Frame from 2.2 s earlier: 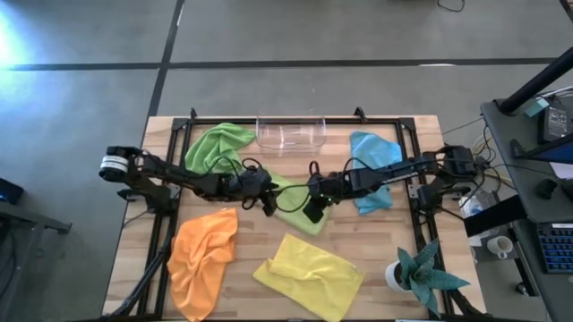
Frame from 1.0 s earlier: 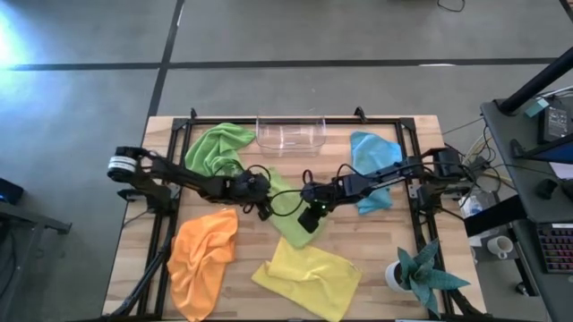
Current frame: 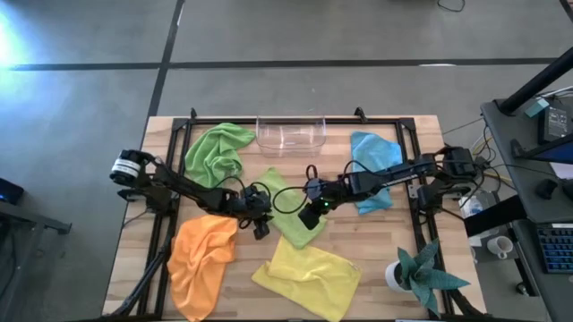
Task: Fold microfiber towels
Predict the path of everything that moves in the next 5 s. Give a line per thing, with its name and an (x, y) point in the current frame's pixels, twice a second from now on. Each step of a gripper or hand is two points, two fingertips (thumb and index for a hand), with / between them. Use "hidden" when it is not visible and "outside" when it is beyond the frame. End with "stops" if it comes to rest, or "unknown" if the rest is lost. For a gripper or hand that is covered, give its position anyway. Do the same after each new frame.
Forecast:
light green microfiber towel: (291, 207) (281, 204) (272, 201) (265, 199) stops
robot's left gripper: (271, 211)/(273, 217) (267, 209)/(268, 214) (258, 204)/(258, 209) (249, 197)/(249, 202) (254, 211)/(253, 217) (253, 212)/(253, 217) (250, 218)/(250, 224) (257, 218)/(259, 226) (260, 220)/(260, 234) (262, 227)/(260, 240) (261, 229)/(258, 242)
robot's right gripper: (302, 215)/(304, 213) (302, 215)/(304, 213) (303, 215)/(305, 213) (304, 215)/(305, 213) (303, 215)/(305, 213) (302, 217)/(304, 211) (291, 218)/(289, 210) (287, 219)/(285, 211) (291, 222)/(288, 213) (287, 227)/(283, 218) (289, 232)/(284, 223)

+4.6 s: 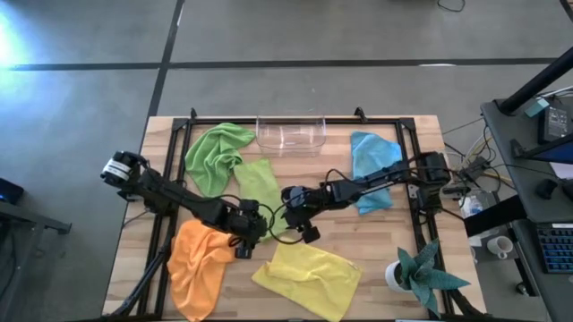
light green microfiber towel: (264, 199) (264, 199) (265, 199) (265, 199) (267, 205) (269, 212) (267, 216) (265, 205) (264, 199) stops
robot's left gripper: (262, 227)/(260, 241) (262, 229)/(259, 242) (261, 229)/(259, 239) (263, 231)/(262, 234) (264, 236)/(264, 238) (260, 243)/(260, 244) (254, 225)/(255, 227) (250, 207)/(251, 208) (247, 200)/(248, 201) (247, 195)/(248, 196) (246, 200)/(250, 205)
robot's right gripper: (285, 228)/(281, 219) (289, 232)/(285, 223) (294, 225)/(290, 217) (292, 221)/(292, 220) (296, 228)/(296, 228) (296, 248)/(296, 248) (286, 220)/(286, 220) (282, 197)/(282, 197) (278, 183)/(278, 183) (275, 179)/(275, 179) (275, 178)/(275, 178)

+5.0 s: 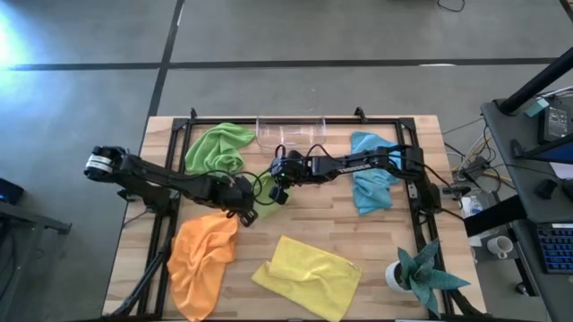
robot's left gripper: (246, 200)/(250, 205) (245, 199)/(249, 204) (245, 199)/(249, 204) (245, 196)/(249, 201) (249, 187)/(254, 191) (251, 183)/(256, 187) (246, 183)/(251, 187) (248, 189)/(253, 192) (249, 177)/(254, 181) (240, 166)/(244, 172) (239, 167)/(243, 173)
robot's right gripper: (275, 178)/(275, 178) (272, 175)/(272, 175) (270, 175)/(271, 173) (277, 172)/(281, 166) (292, 170)/(294, 164) (297, 161)/(299, 158) (301, 165)/(303, 162) (301, 183)/(303, 181) (292, 196)/(294, 194) (276, 198)/(278, 196) (272, 206)/(274, 204)

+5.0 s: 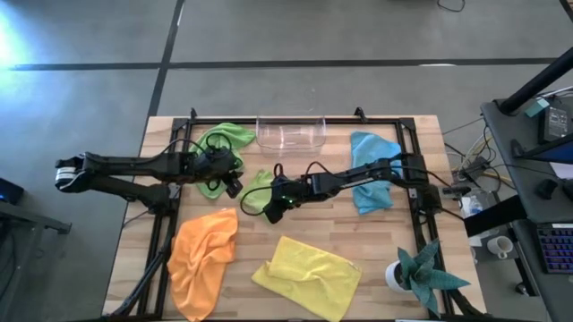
light green microfiber towel: (265, 194) (269, 195) (291, 196) (296, 197) stops
robot's left gripper: (239, 167)/(243, 173) (238, 169)/(242, 174) (243, 176)/(246, 181) (247, 180)/(250, 185) (252, 178)/(255, 184) (266, 170)/(268, 176) (269, 161)/(274, 173) (282, 184)/(282, 200) (289, 200)/(287, 215) stops
robot's right gripper: (272, 206)/(274, 204) (277, 213)/(279, 211) (308, 211)/(310, 208) (313, 205)/(313, 201) (327, 196)/(328, 193) (328, 206)/(329, 202) (321, 208)/(322, 199) (313, 219)/(312, 208) stops

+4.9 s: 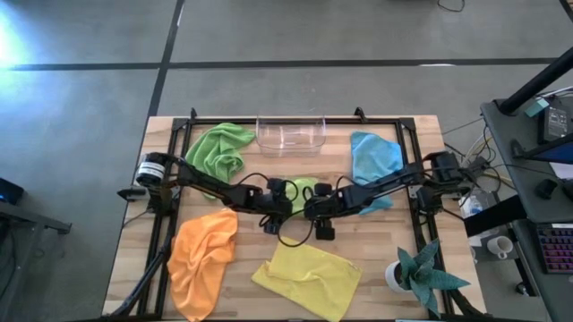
light green microfiber towel: (296, 197) (296, 196) (296, 195) (289, 189) (282, 167) (285, 134) (289, 102) (290, 108) (291, 113) (292, 117) (291, 121)
hand on the left: outside outside outside outside outside outside (250, 314)/(246, 305) (250, 302)/(245, 295) (251, 303)/(246, 296) (253, 311)/(248, 304) (254, 316)/(250, 309)
robot's left gripper: (289, 202)/(287, 213) (287, 207)/(286, 208) (288, 206)/(288, 207) (282, 193)/(282, 194) (276, 166)/(276, 167) (278, 123)/(278, 123) (283, 96)/(283, 96) (280, 92)/(280, 93) (276, 118)/(277, 119) (278, 128)/(278, 129) (277, 128)/(277, 128)
robot's right gripper: (313, 220)/(312, 210) (311, 216)/(311, 208) (312, 212)/(312, 212) (302, 199)/(302, 199) (294, 171)/(294, 171) (299, 122)/(300, 121) (302, 94)/(302, 94) (300, 94)/(300, 94) (305, 124)/(305, 124) (307, 133)/(307, 133) (306, 132)/(306, 132)

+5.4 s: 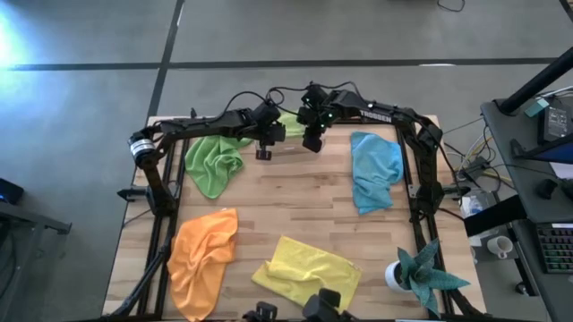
light green microfiber towel: (291, 126) (289, 137) (289, 134) (289, 137) (289, 139) (288, 143) stops
robot's left gripper: (276, 135)/(276, 136) (277, 142)/(277, 142) (276, 127)/(276, 127) (276, 132)/(276, 132) (277, 130)/(276, 133) (274, 131)/(274, 139) (264, 130)/(267, 138) (251, 144)/(254, 150) (248, 142)/(251, 149) (238, 128)/(243, 135) (238, 130)/(243, 137)
robot's right gripper: (305, 138)/(305, 138) (306, 143)/(306, 143) (305, 129)/(305, 129) (305, 138)/(305, 138) (304, 142)/(304, 141) (305, 148)/(306, 143) (297, 144)/(298, 139) (296, 138)/(296, 138) (291, 128)/(291, 128) (294, 136)/(294, 136) (291, 143)/(291, 143)

